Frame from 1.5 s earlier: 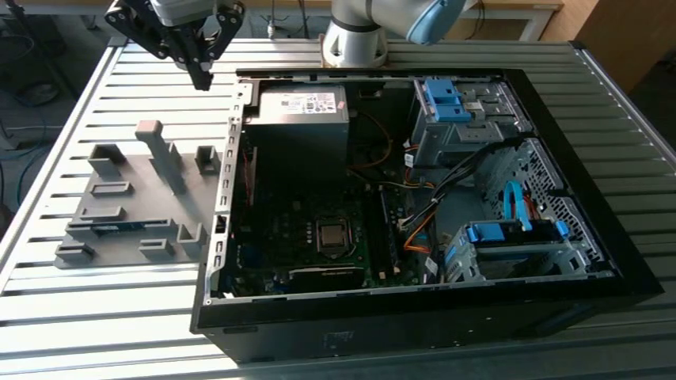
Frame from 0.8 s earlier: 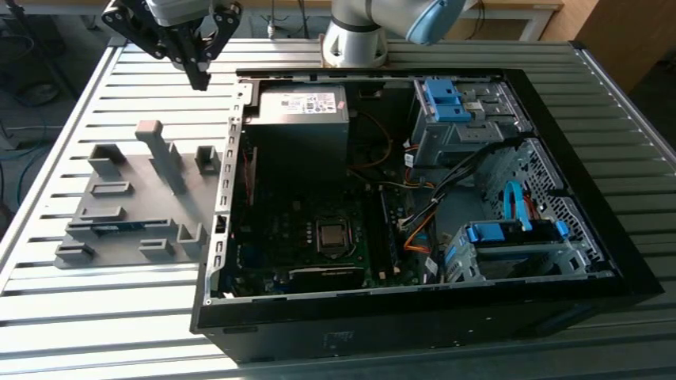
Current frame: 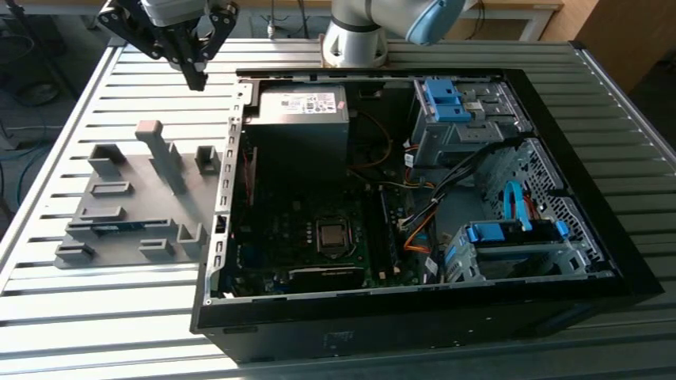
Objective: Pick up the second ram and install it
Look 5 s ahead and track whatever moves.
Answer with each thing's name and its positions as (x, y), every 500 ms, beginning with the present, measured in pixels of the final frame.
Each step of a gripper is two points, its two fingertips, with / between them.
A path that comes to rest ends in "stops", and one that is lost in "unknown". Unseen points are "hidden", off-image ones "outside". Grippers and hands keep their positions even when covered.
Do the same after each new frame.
gripper: (200, 88)/(200, 87) (199, 88)/(198, 88) (197, 88)/(197, 88) (195, 88)/(194, 88) (191, 88)/(191, 88) (188, 88)/(187, 88) (186, 88)/(185, 88) (184, 88)/(183, 88) (182, 88)/(181, 88) stops

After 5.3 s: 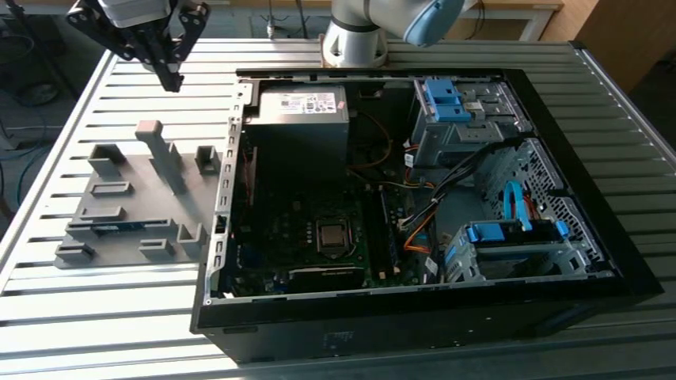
gripper: (176, 88)/(176, 88) (174, 89)/(173, 89) (171, 89)/(170, 89) (168, 89)/(168, 89) (165, 89)/(165, 89) (162, 89)/(161, 89) (159, 89)/(159, 89) (156, 89)/(156, 89) (152, 89)/(152, 89) stops

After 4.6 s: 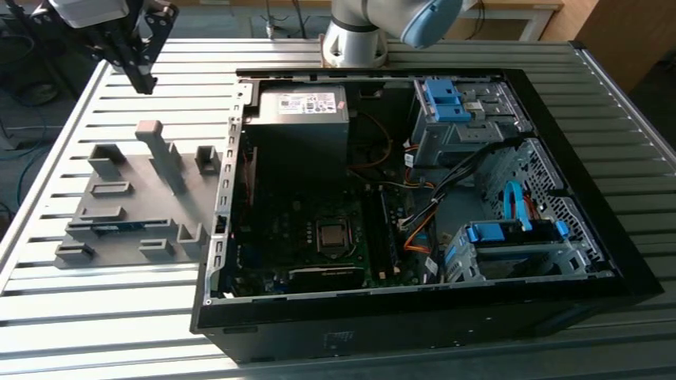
gripper: (149, 90)/(149, 90) (148, 91)/(147, 91) (143, 92)/(142, 92) (140, 94)/(140, 94) (137, 96)/(136, 96) (132, 97)/(132, 97) (125, 98)/(124, 97) (116, 100)/(116, 100) (110, 101)/(109, 101) (105, 102)/(104, 102) (98, 103)/(97, 103)

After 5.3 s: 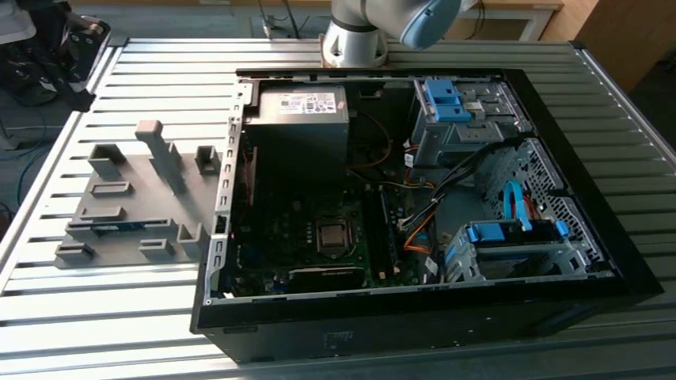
gripper: (88, 106)/(87, 106) (83, 110)/(82, 110) (78, 113)/(77, 113) (71, 116)/(70, 116) (63, 119)/(62, 119) (54, 120)/(53, 120) stops

